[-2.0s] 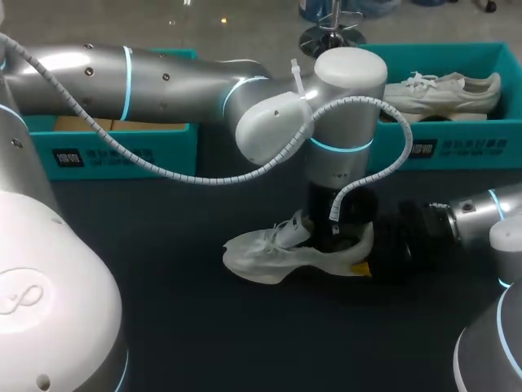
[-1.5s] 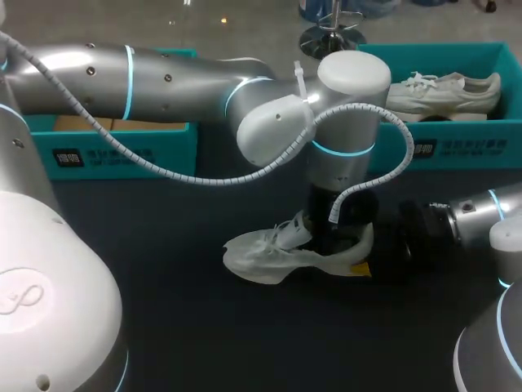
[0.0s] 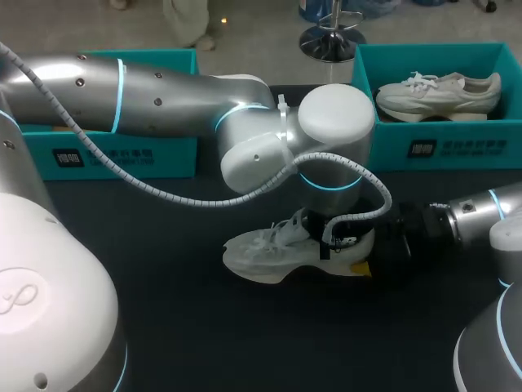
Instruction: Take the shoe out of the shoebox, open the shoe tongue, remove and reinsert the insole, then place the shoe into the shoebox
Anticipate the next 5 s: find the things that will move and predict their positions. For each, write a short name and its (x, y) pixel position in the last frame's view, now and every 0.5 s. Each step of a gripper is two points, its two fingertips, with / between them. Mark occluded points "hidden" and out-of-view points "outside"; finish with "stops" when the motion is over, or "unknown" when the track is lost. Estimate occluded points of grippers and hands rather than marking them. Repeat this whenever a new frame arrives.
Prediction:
blue and black insole: (299, 249) (300, 247) (303, 245) (316, 245) (318, 247) (319, 248) (322, 247) (341, 229) (377, 159) (331, 95) (308, 70)
left gripper: (325, 260)/(326, 243) (320, 252)/(321, 239) (319, 247)/(320, 238) (336, 248)/(337, 240) (336, 249)/(337, 241) (337, 251)/(338, 243) (344, 249)/(345, 241) (359, 231)/(361, 224) (390, 140)/(393, 135) (337, 67)/(340, 62) (311, 39)/(313, 34)

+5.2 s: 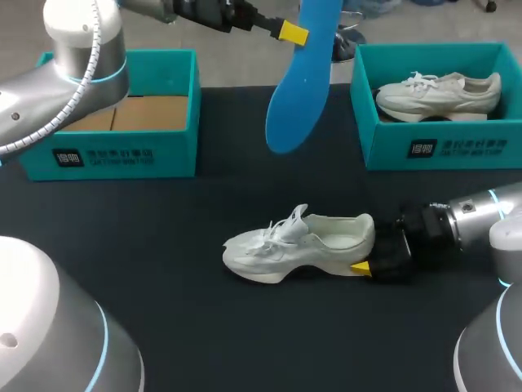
blue and black insole: (305, 71) (287, 40) (275, 21) (273, 24) (273, 24) (273, 24) (273, 24) (273, 24) (273, 24) (270, 24) (267, 23)
left gripper: (307, 39)/(309, 34) (287, 7)/(289, 2) outside outside outside outside outside outside outside outside outside
right gripper: (351, 266)/(356, 231) (351, 266)/(356, 231) (351, 267)/(356, 231) (355, 267)/(359, 230) (372, 264)/(374, 221) (381, 247)/(378, 209) (383, 244)/(380, 205) (384, 241)/(382, 201) stops

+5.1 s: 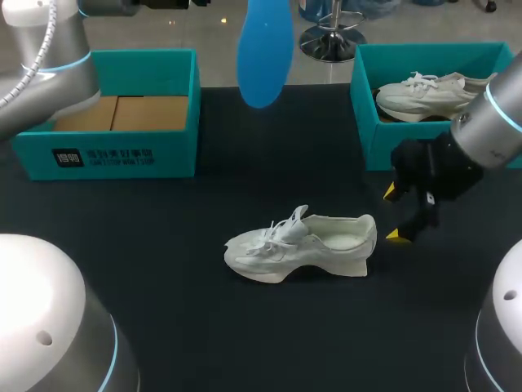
white sneaker: (300, 247) (300, 247) (300, 247) (300, 247) (300, 247) (300, 247) (300, 247) (301, 245) (305, 236) (313, 227) (319, 222)
right gripper: (386, 238)/(383, 198) (384, 234)/(382, 194) (368, 212)/(367, 175) (352, 218)/(352, 183) (338, 225)/(339, 192) (335, 235)/(336, 202) (336, 237)/(335, 208) (336, 233)/(336, 219) (341, 222)/(342, 214) (349, 214)/(350, 206) (356, 210)/(359, 202)

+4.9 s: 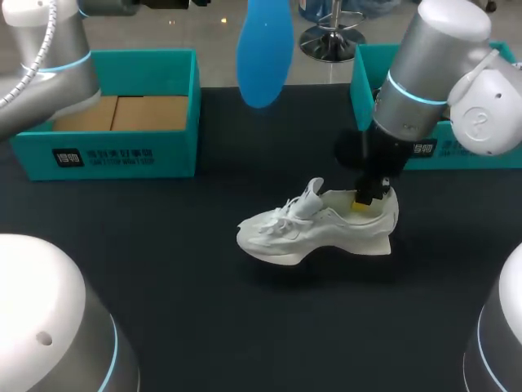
white sneaker: (318, 224) (324, 213) (323, 215) (321, 215) (321, 216) (322, 218) (322, 225) (322, 234) (322, 244) (322, 248) (322, 248)
right gripper: (355, 210)/(356, 202) (362, 209)/(367, 202) (358, 223)/(365, 218) (352, 220)/(360, 217) (349, 224)/(358, 222) (346, 228)/(355, 226) (342, 236)/(353, 235) (339, 248)/(350, 247) (336, 259)/(348, 259) (325, 265)/(357, 271) (320, 251)/(364, 254)

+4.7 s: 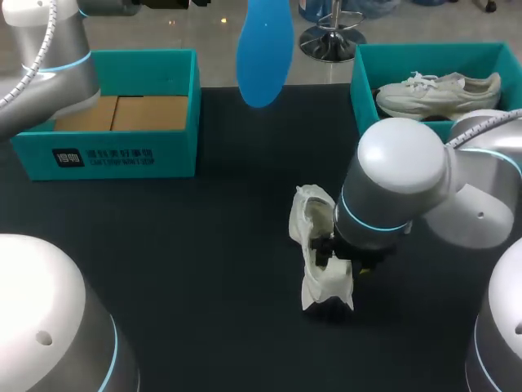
right gripper: (321, 266)/(362, 274) (320, 241)/(365, 242) (321, 231)/(363, 232) (322, 221)/(360, 223) (324, 202)/(354, 211) (328, 189)/(350, 205) (325, 180)/(344, 198) (327, 175)/(342, 194) stops

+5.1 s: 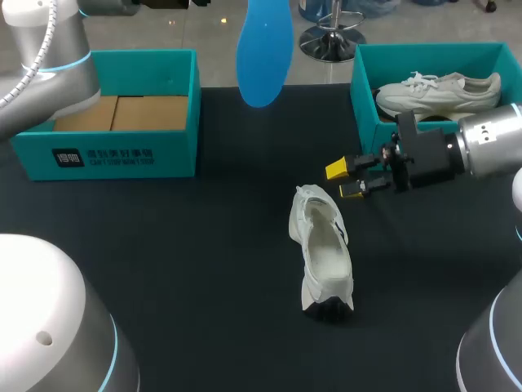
blue and black insole: (267, 23) (267, 23) (267, 23) (267, 23) (266, 22) (266, 21) (251, 34) (244, 38) (238, 48) (231, 61) (224, 78)
left gripper: outside outside outside outside outside outside (232, 20)/(230, 16) (231, 23)/(228, 18) (223, 38)/(222, 32) (214, 57)/(215, 51) (211, 78)/(215, 72)
right gripper: (326, 174)/(340, 193) (326, 174)/(340, 193) (324, 173)/(337, 193) (317, 170)/(327, 193) (312, 167)/(321, 192) (309, 164)/(319, 189) stops

